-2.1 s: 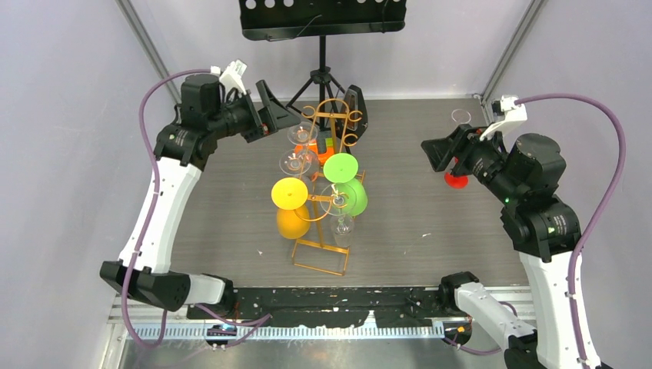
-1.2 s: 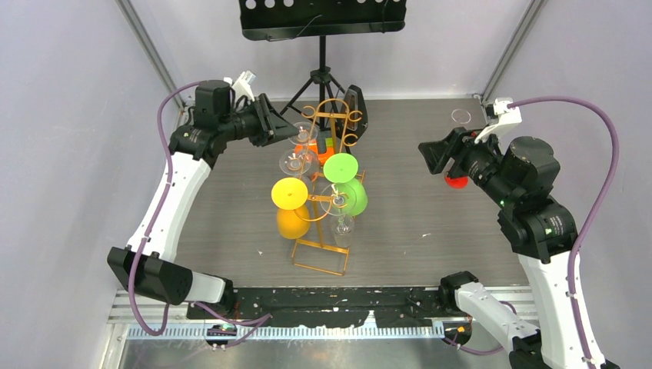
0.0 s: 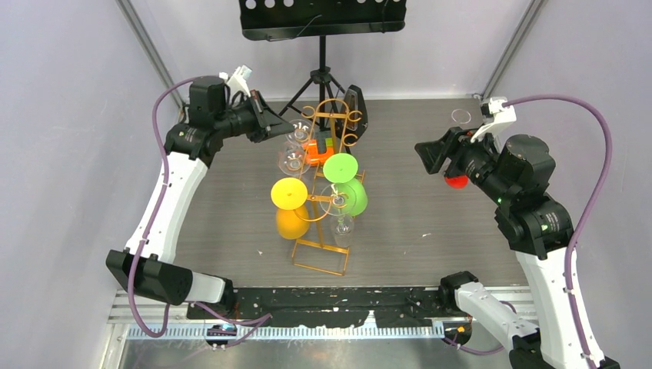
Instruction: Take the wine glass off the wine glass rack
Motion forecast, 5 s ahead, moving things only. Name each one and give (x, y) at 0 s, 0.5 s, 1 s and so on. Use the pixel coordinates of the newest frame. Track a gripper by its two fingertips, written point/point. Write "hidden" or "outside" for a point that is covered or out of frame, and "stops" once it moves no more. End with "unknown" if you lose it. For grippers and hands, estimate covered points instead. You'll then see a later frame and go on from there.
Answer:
clear wine glass: (295, 145) (293, 143) (282, 135) (278, 135) (272, 137) (270, 143) (275, 152) (278, 152) (290, 149) stops
robot's left gripper: (292, 127)/(292, 127) (291, 125)/(291, 125) (282, 118)/(282, 118) (276, 119)/(276, 119) (268, 128)/(269, 128) (262, 135)/(263, 135) (276, 158)/(277, 159) (279, 167)/(279, 168) (296, 169)/(297, 170) stops
robot's right gripper: (417, 145)/(438, 142) (415, 146)/(435, 143) (414, 148)/(434, 145) (412, 149)/(432, 145) (401, 147)/(418, 141) (372, 133)/(386, 125) (341, 138)/(354, 130) (324, 146)/(335, 140) (302, 155)/(311, 151) (292, 160)/(302, 159) (285, 164)/(294, 164)

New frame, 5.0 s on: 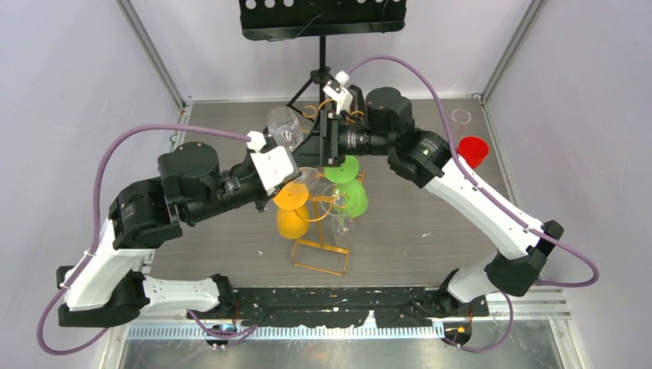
clear wine glass: (290, 146) (286, 142) (285, 140) (311, 146) (349, 146) (363, 149) (357, 157) (335, 155) (329, 154) (323, 155) (320, 152)
robot's left gripper: (300, 170)/(300, 171) (303, 172)/(303, 173) (305, 178)/(306, 180) (289, 154)/(311, 197) (294, 148)/(319, 187) (274, 129)/(302, 151) (275, 132)/(294, 136) (284, 145)/(295, 145) (284, 150)/(295, 150) (288, 153)/(292, 153) (289, 153)/(290, 153)
robot's right gripper: (285, 164)/(294, 164) (286, 166)/(288, 166) (286, 168)/(287, 168) (317, 166)/(318, 165) (359, 168)/(360, 167) (385, 165)/(386, 162) (379, 166)/(380, 163) (363, 155)/(363, 152) (349, 154)/(350, 150) (340, 152)/(340, 149) (340, 148)/(341, 145)

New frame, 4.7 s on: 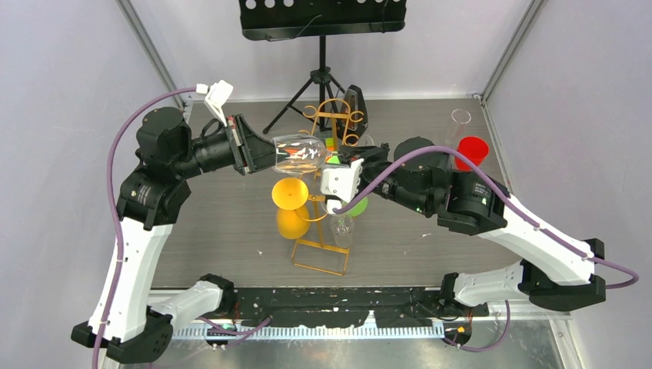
clear wine glass: (322, 154) (318, 149) (317, 130) (275, 105) (233, 116) (237, 142) (237, 156) (234, 161) (231, 165) stops
robot's left gripper: (289, 154)/(291, 154) (288, 149)/(289, 149) (281, 130)/(282, 130) (246, 109)/(247, 109) (200, 125)/(202, 125) (216, 149)/(217, 149) (220, 154)/(222, 154) (218, 159)/(219, 159) (216, 156)/(217, 155) (216, 157)/(217, 157) (209, 157)/(219, 156)
robot's right gripper: (340, 150)/(340, 147) (338, 148)/(341, 134) (350, 152)/(363, 120) (381, 145)/(409, 110) (369, 148)/(401, 119) (372, 161)/(404, 139) (375, 190)/(403, 172) (373, 203)/(400, 185) (372, 209)/(398, 190) stops

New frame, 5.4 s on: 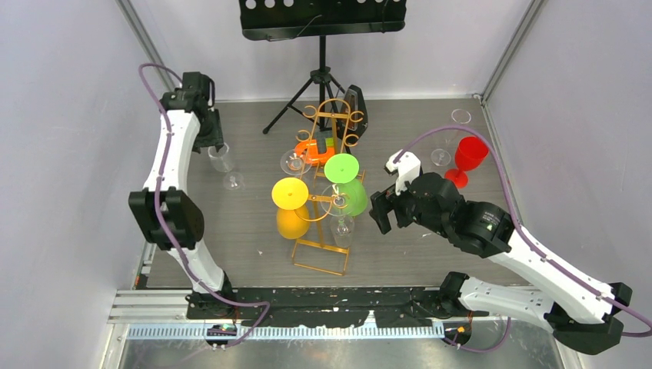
green wine glass: (345, 184) (345, 184) (345, 184) (345, 184) (345, 184) (345, 184) (354, 180) (362, 176) (369, 175) (383, 169) (395, 148)
robot's left gripper: (201, 152)/(216, 150) (205, 156)/(226, 153) (210, 159)/(235, 158) (207, 176)/(243, 176) (211, 181)/(246, 182) (210, 182)/(245, 182) (210, 181)/(245, 181) (210, 181)/(246, 181) (213, 181)/(248, 182) (210, 182)/(245, 183) (220, 173)/(251, 179)
robot's right gripper: (372, 212)/(398, 194) (384, 195)/(415, 179) (381, 173)/(412, 162) (353, 168)/(378, 165) (345, 164)/(364, 165) (346, 165)/(353, 166) (350, 164)/(352, 165) (359, 162)/(360, 162) (366, 163)/(366, 163) (386, 163)/(386, 163) (399, 147)/(399, 147)

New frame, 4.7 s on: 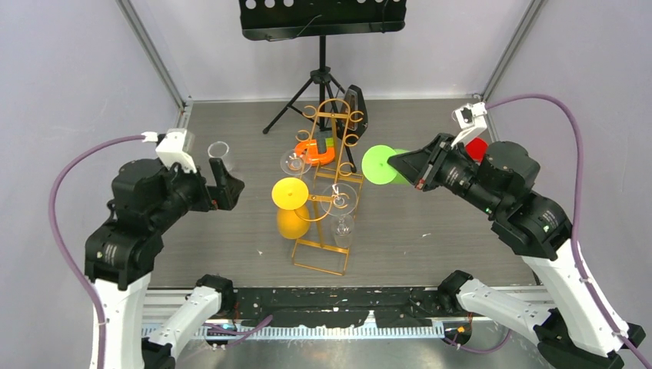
green wine glass: (390, 165) (395, 140) (356, 135) (322, 135) (302, 139) (288, 146) (294, 142) (296, 143) (299, 157) (296, 179) (285, 205)
robot's left gripper: (208, 180)/(244, 182) (228, 168)/(256, 175) (258, 153)/(271, 158) (272, 154)/(277, 157) (286, 164)/(290, 168) (295, 162)/(301, 164) (300, 166)/(301, 167) (301, 167)/(301, 167) (302, 178)/(302, 179) (290, 202)/(290, 203) (277, 225)/(277, 226)
robot's right gripper: (391, 159)/(392, 159) (395, 146)/(395, 145) (364, 157)/(364, 156) (331, 175)/(331, 174) (312, 187)/(312, 186) (298, 196)/(298, 195) (294, 193)/(295, 192) (300, 197)/(306, 179) (342, 184)/(357, 151) (337, 177)/(350, 144) (336, 198)/(338, 163)

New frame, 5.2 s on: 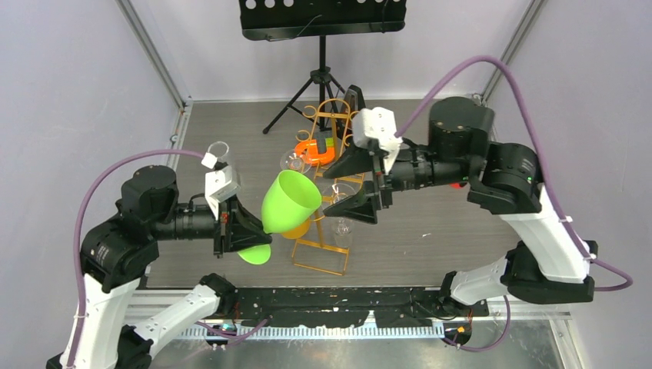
green wine glass: (281, 216) (281, 219) (281, 223) (280, 226) (319, 229) (366, 232) (404, 226) (426, 204) (445, 194) (457, 191) (457, 191)
robot's left gripper: (273, 235)/(273, 236) (274, 239)/(274, 241) (274, 238)/(275, 240) (273, 228)/(277, 247) (269, 218)/(279, 253) (266, 217)/(277, 251) (266, 206)/(281, 238) (266, 202)/(283, 230) (267, 202)/(286, 229) (266, 202)/(285, 228) (263, 200)/(283, 226)
robot's right gripper: (325, 211)/(323, 176) (315, 229)/(308, 198) (303, 229)/(301, 220) (302, 230)/(301, 229) (334, 239)/(333, 238) (392, 261)/(392, 259) (409, 231)/(410, 230) (417, 198)/(418, 198) (436, 185)/(437, 185) (447, 182)/(448, 182) (445, 182)/(451, 182)

